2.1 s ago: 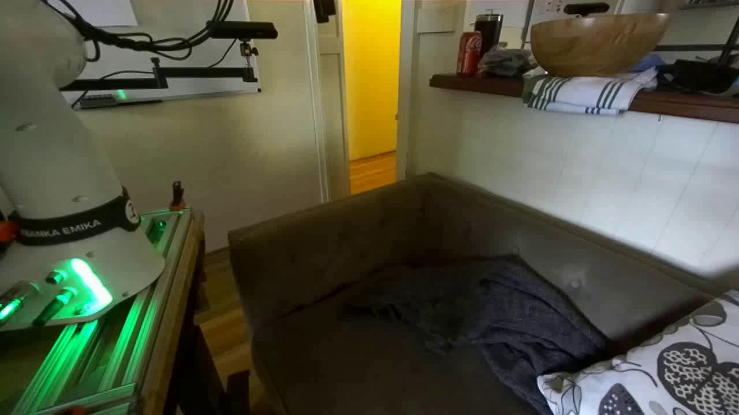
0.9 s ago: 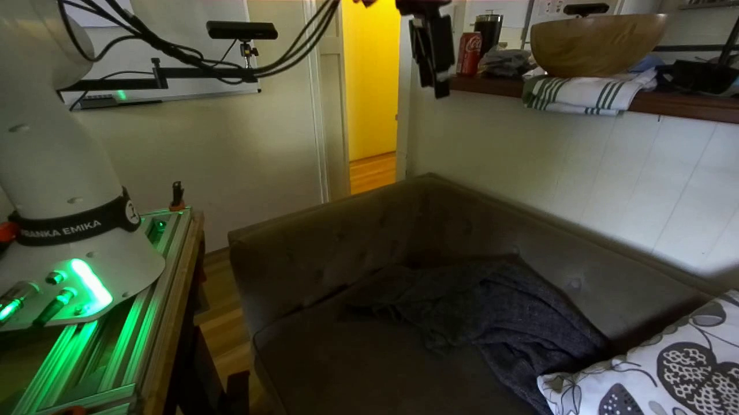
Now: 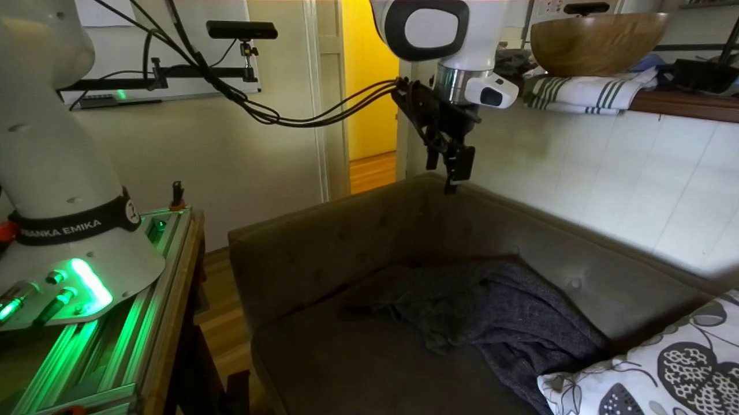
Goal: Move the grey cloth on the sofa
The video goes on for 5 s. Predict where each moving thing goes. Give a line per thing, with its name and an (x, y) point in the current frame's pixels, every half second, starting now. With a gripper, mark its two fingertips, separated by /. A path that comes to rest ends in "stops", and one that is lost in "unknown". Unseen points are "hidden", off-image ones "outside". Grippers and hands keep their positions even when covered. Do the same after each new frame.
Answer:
dark grey cloth: (494, 316) (494, 316) (494, 316) (494, 316) (494, 316) (494, 316) (494, 316) (494, 316) (497, 312) (504, 298) (509, 284)
gripper: (451, 194)/(433, 172) (453, 251)/(440, 226) (442, 274)/(430, 251) (443, 277)/(431, 253) (440, 284)/(426, 262) (444, 291)/(428, 271) (440, 293)/(428, 278) (435, 284)/(432, 280) (446, 262)/(445, 261) (484, 182)/(483, 181) (483, 127)/(482, 127)

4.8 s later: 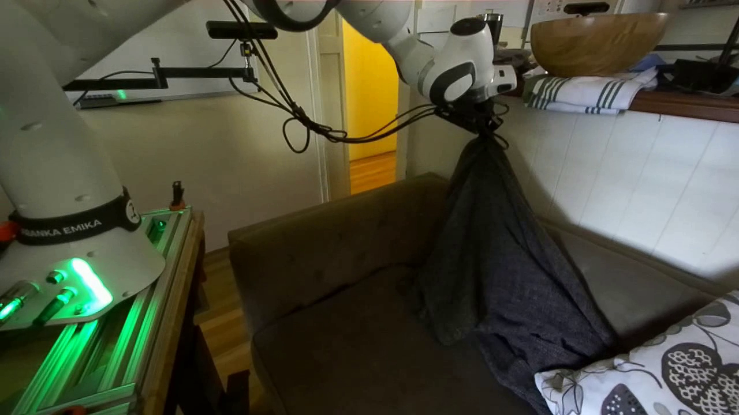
gripper: (485, 138)/(484, 137) (485, 131)/(484, 131) (485, 137)/(484, 137) (486, 145)/(485, 145) (484, 151)/(483, 151) (485, 163)/(484, 163) (485, 173)/(484, 173) (498, 160)/(497, 161) (503, 141)/(498, 145) (505, 143)/(484, 151) (503, 141)/(474, 147)

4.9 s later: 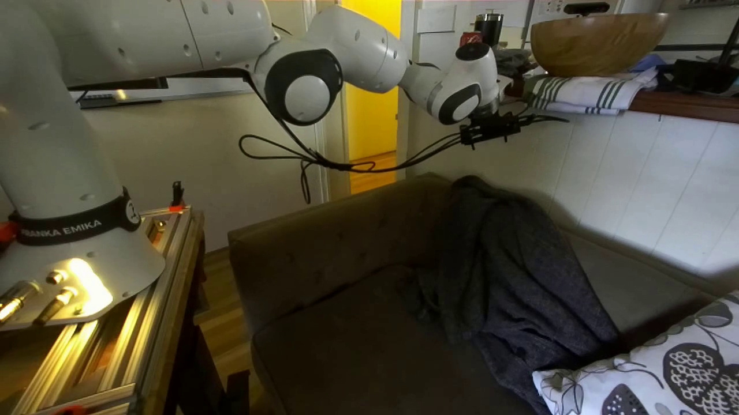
gripper: (505, 140)/(475, 147) (501, 155)/(471, 152) (532, 179)/(502, 168) (556, 198)/(529, 181) (549, 202)/(526, 184) (570, 245)/(552, 219) (600, 288)/(583, 254) (592, 269)/(573, 235) (576, 261)/(562, 227) (553, 268)/(541, 236) (494, 208)/(481, 183)

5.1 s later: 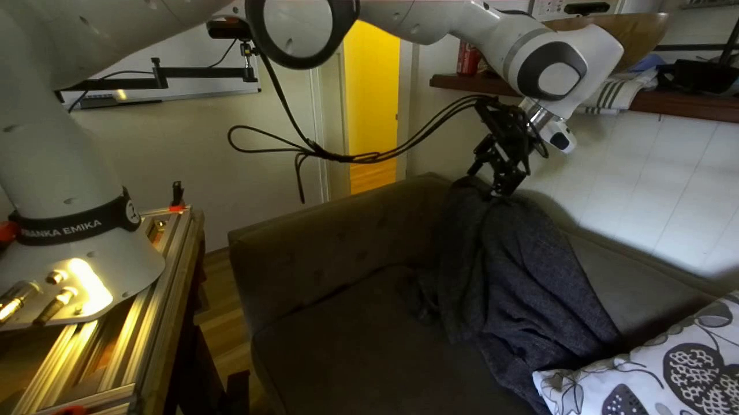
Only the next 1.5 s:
gripper: (485, 201)/(471, 177) (485, 205)/(464, 188) (517, 198)/(482, 195) (531, 151)/(489, 170)

